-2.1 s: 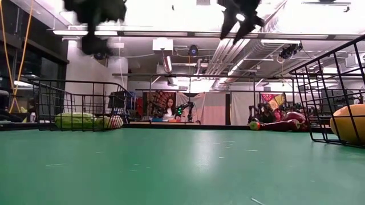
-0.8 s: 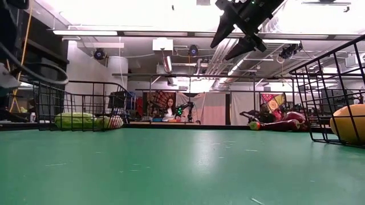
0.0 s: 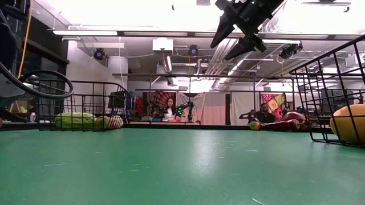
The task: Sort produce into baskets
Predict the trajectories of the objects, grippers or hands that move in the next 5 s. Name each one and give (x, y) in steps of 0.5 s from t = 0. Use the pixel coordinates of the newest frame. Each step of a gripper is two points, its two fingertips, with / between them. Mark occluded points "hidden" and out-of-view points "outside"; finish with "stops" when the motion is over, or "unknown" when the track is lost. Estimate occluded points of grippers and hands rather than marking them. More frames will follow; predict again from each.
long red chili pepper: (1, 122) (1, 122) (1, 122) (1, 122) (1, 122) (1, 122) (1, 122) (1, 123) (4, 125) (20, 126) (25, 125)
robot's left gripper: outside outside outside (99, 30)/(99, 27) (93, 49)/(100, 49) (93, 52)/(104, 45) (61, 56)/(83, 48) outside/(11, 109) outside/(4, 123) (15, 137)/(50, 135) (25, 92)/(16, 86)

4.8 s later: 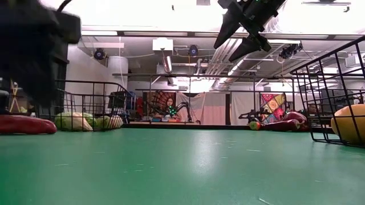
long red chili pepper: (25, 125) (25, 125) (25, 125) (25, 125) (25, 125) (21, 126) (6, 128) (21, 116) (83, 60) (102, 32) (95, 105)
robot's left gripper: (49, 108)/(58, 104) (30, 91)/(23, 91) (32, 106)/(14, 112) (27, 102)/outside (32, 105)/outside (7, 119)/outside (3, 133)/outside (6, 126)/outside (78, 78)/(74, 77) (97, 16)/(99, 16) (98, 29)/(107, 25)

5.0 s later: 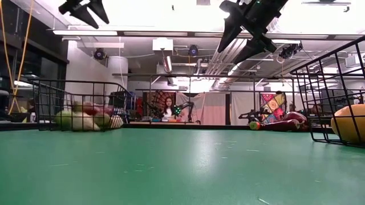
red bell pepper: hidden hidden hidden hidden hidden hidden hidden hidden hidden (81, 23) (98, 50)
robot's left gripper: (99, 28)/(108, 24) (108, 19)/outside outside outside outside outside outside outside outside (105, 36)/(117, 27) (95, 44)/(112, 45)
robot's right gripper: (219, 53)/(234, 64) (222, 52)/(237, 64) (227, 55)/(241, 65) stops

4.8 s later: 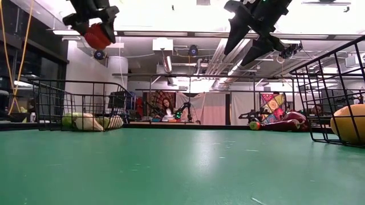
red bell pepper: (98, 36) (99, 66) (99, 97) (99, 109) stops
small red tomato: (255, 125) (255, 125) (255, 125) (255, 125) (255, 125) (255, 125) (255, 125) (255, 125) (248, 125) (237, 125) (232, 126)
robot's left gripper: (97, 44)/(114, 43) (98, 54)/(114, 55) (97, 69)/(114, 70) (101, 57)/(120, 54) (95, 96)/(112, 76) (128, 50)/(136, 16) (129, 50)/(141, 22) (129, 52)/(141, 23) stops
robot's right gripper: (226, 55)/(241, 66) (224, 54)/(240, 65) (224, 53)/(240, 65) (224, 54)/(241, 63) (244, 78)/(262, 82) (274, 104)/(291, 102) (287, 110)/(288, 109) (294, 119)/(294, 119) (290, 122)/(290, 122) (276, 133)/(276, 133) (264, 108)/(264, 108)

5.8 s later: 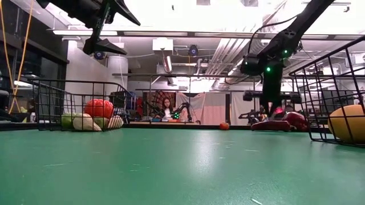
purple eggplant: (272, 126) (261, 126) (250, 127) (240, 127) (240, 127) (237, 127) (228, 128) (226, 128) (223, 128) (211, 128) (195, 129)
robot's left gripper: (127, 54)/(141, 27) (127, 54)/(140, 27) (128, 54)/(140, 27) (128, 54)/(140, 26) (128, 49)/(137, 17) (128, 44)/(135, 10) (128, 45)/(135, 11) (138, 31)/outside (171, 21)/outside (186, 4)/outside (178, 24)/outside
robot's right gripper: (269, 117)/(269, 117) (266, 123)/(266, 123) (249, 123)/(249, 123) (215, 122)/(215, 122) (228, 95)/(228, 95) (262, 126)/(262, 126) (233, 124)/(233, 124) (209, 97)/(209, 97) (245, 117)/(245, 117) (235, 127)/(235, 127) (192, 116)/(192, 116)

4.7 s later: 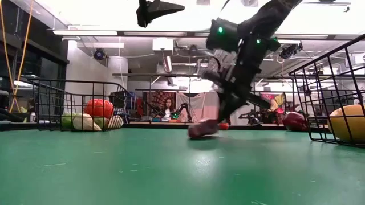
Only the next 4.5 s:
purple eggplant: (204, 129) (189, 129) (189, 129) (175, 130) (140, 129) (133, 129) (133, 129) (154, 102) (129, 69) (106, 49)
robot's left gripper: (186, 7)/outside (173, 28)/outside (155, 41)/(165, 7) (150, 66)/(162, 44) (116, 80)/(121, 67) (130, 104)/(90, 116) (152, 130)/(117, 143) (151, 116)/(146, 118) (145, 38)/(147, 37) (91, 65)/(96, 64)
robot's right gripper: (220, 125)/(220, 125) (178, 109)/(178, 109) (222, 108)/(222, 108) (190, 135)/(190, 135) (162, 112)/(162, 112) (219, 45)/(219, 45) (228, 33)/(228, 33) (232, 37)/(232, 37) (237, 44)/(237, 44) (237, 45)/(237, 45)

